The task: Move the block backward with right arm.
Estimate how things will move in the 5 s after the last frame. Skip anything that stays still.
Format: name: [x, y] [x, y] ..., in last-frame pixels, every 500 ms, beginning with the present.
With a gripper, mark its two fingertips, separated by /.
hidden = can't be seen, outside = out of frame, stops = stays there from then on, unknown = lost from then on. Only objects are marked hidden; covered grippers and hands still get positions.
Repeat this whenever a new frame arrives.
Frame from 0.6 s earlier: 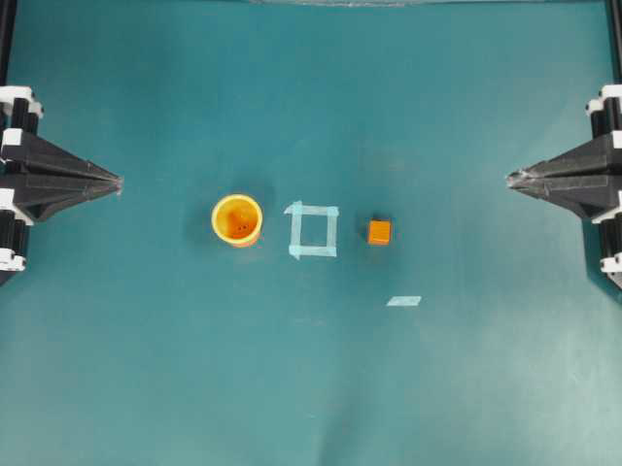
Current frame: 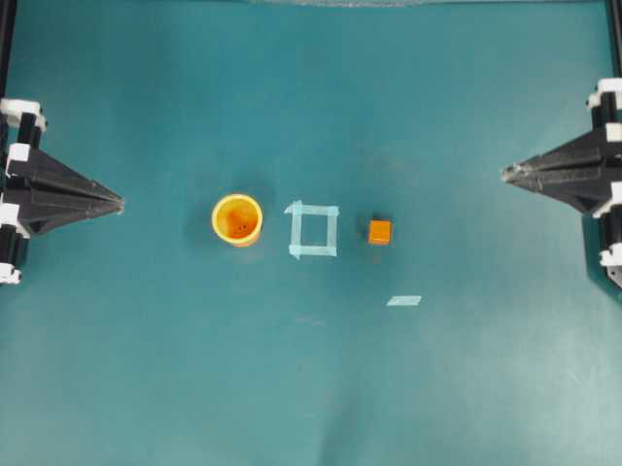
orange block: [379, 232] [379, 232] [379, 232] [379, 232] [379, 232] [380, 231] [377, 216] [378, 167] [383, 81] hidden hidden
robot's right gripper: [514, 191]/[512, 165] [488, 195]/[487, 136] [410, 216]/[414, 155] [376, 249]/[379, 189] [371, 265]/[373, 207] [375, 257]/[377, 204] [371, 239]/[373, 194] [371, 201]/[376, 153] [373, 99]/[389, 56] [374, 5]/outside outside

